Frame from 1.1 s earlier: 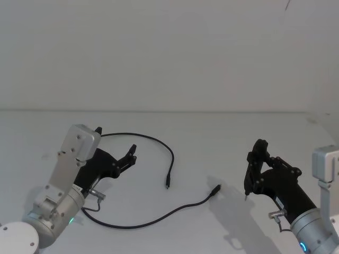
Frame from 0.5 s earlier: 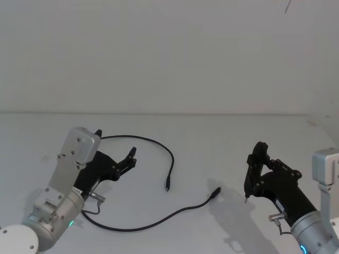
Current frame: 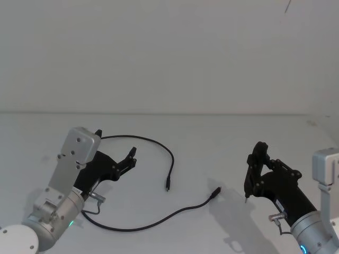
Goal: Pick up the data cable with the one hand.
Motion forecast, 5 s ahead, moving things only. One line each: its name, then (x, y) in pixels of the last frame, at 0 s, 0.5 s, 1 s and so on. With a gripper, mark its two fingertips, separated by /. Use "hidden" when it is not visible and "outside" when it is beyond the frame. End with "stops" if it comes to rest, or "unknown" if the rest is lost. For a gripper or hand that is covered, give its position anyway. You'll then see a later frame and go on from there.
black tester pen: (254, 170) (254, 170) (254, 170) (254, 170) (254, 170) (254, 170) (254, 170) (254, 170) (254, 161) (253, 147) (251, 137)
robot's left gripper: (102, 129)/(135, 148) (113, 133)/(144, 154) (133, 147)/(159, 174) (159, 173)/(179, 203) (175, 190)/(194, 219) (178, 197)/(198, 223) (183, 204)/(196, 221) (186, 210)/(191, 215) (187, 212)/(189, 214) (188, 204)/(189, 206) (185, 194)/(186, 196)
robot's right gripper: (251, 155)/(262, 152) (251, 155)/(262, 152) (251, 155)/(262, 152) (251, 155)/(262, 152) (251, 155)/(262, 152) (251, 155)/(262, 152) (251, 155)/(262, 152) (251, 155)/(262, 152) (252, 154)/(262, 151) (252, 134)/(262, 131) (249, 119)/(260, 117)

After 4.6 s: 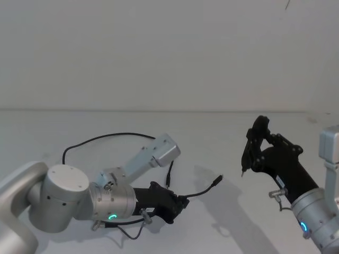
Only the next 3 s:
black tester pen: (253, 144) (250, 136) (246, 130) (242, 132) (238, 133) (236, 133) (235, 133)
robot's left gripper: (187, 201)/(189, 203) (185, 194)/(186, 196) (184, 191)/(185, 193) stops
robot's right gripper: (251, 130)/(262, 127) (249, 118)/(259, 116) (244, 115)/(254, 112) (239, 117)/(249, 114) (236, 117)/(246, 114) stops

